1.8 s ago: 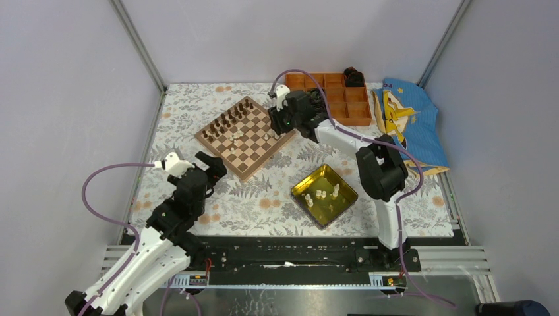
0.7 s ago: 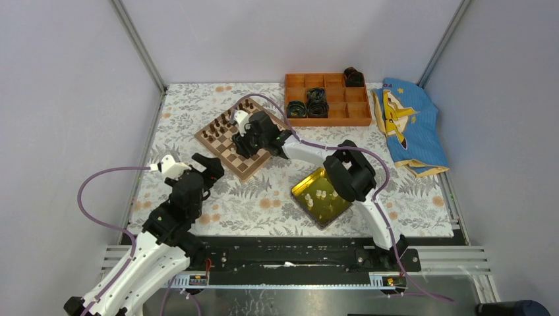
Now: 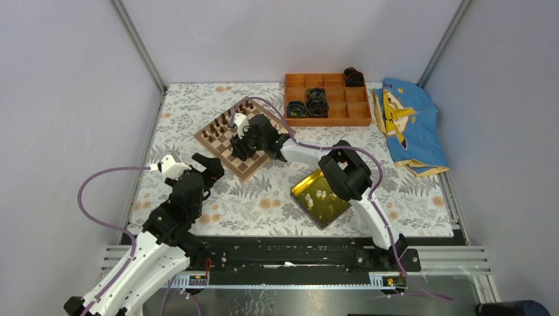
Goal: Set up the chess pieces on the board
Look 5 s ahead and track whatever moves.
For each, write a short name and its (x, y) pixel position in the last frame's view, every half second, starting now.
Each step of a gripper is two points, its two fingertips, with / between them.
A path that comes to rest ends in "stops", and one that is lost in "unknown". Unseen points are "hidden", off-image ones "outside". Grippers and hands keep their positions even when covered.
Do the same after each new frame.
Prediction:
robot's right gripper: (233, 155)/(238, 147) (232, 156)/(237, 149) (231, 154)/(235, 148) (231, 152)/(233, 148) (231, 150)/(232, 149) (231, 151)/(232, 149) (231, 152)/(232, 151) (240, 155)/(241, 154) (257, 145)/(258, 143) (276, 132)/(278, 131) (281, 126)/(283, 125)

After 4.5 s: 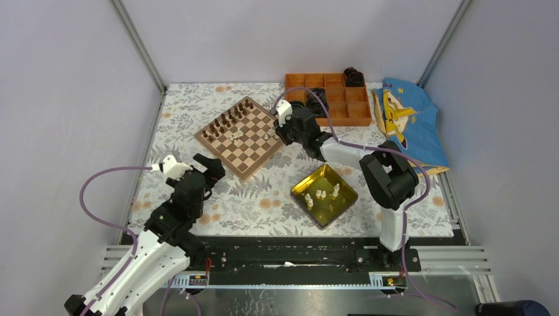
robot's right gripper: (277, 132)/(278, 130) (281, 126)/(283, 125) (282, 129)/(283, 128) (282, 130)/(283, 129) (282, 131)/(283, 130) (280, 132)/(284, 128) (280, 132)/(285, 128) (281, 126)/(286, 122) (256, 128)/(260, 122) (242, 137)/(246, 131) (239, 136)/(242, 131)

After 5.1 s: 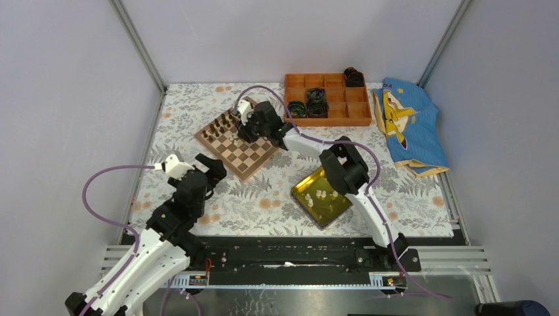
robot's right gripper: (238, 135)/(241, 131) (237, 134)/(239, 130) (239, 135)/(242, 132) (239, 133)/(241, 130) (237, 129)/(239, 127) (238, 130)/(238, 129) (239, 131)/(240, 131) (249, 139)/(249, 139) (255, 142)/(255, 142) (257, 139)/(258, 138) (258, 138)/(258, 137)

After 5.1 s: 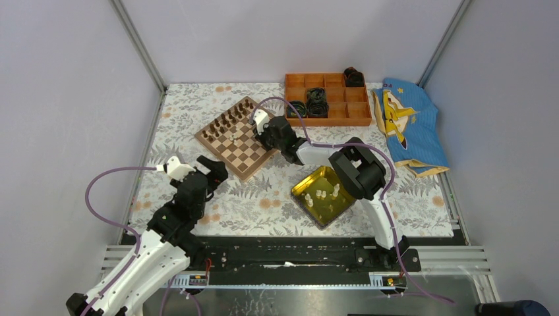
robot's left gripper: (204, 176)/(222, 162) (204, 176)/(222, 162) (204, 176)/(222, 162) (204, 176)/(222, 162) (204, 176)/(222, 162) (205, 172)/(224, 158) (214, 149)/(233, 139) (222, 131)/(236, 126) (227, 126)/(239, 123) stops
robot's right gripper: (258, 138)/(258, 137) (259, 138)/(259, 138) (258, 139)/(260, 137) (258, 139)/(260, 137) (256, 137)/(260, 133) (256, 130)/(261, 125) (271, 119)/(278, 115) (281, 120)/(288, 117) stops

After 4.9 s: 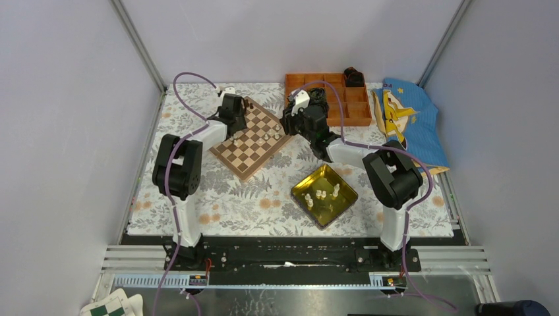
robot's left gripper: (229, 124)/(237, 121) (230, 125)/(236, 123) (231, 123)/(234, 123) (231, 123)/(232, 123) (232, 118)/(233, 118) (253, 136)/(253, 136) (251, 140)/(252, 140) (252, 143)/(252, 142) (252, 142)/(253, 142) (250, 142)/(255, 141) (247, 137)/(252, 136)
robot's right gripper: (281, 120)/(287, 116) (281, 120)/(288, 117) (281, 120)/(288, 117) (282, 120)/(289, 116) (282, 121)/(289, 118) (290, 124)/(296, 121) stops

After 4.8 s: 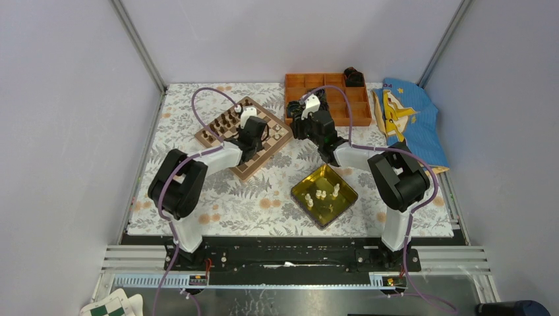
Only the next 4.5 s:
robot's left gripper: (249, 141)/(254, 140) (234, 130)/(244, 127) (222, 138)/(236, 132) (225, 140)/(236, 135) (228, 138)/(234, 136) (231, 137)/(231, 137) (229, 139)/(229, 139) (242, 143)/(242, 143) (245, 144)/(245, 144) (246, 147)/(246, 147)

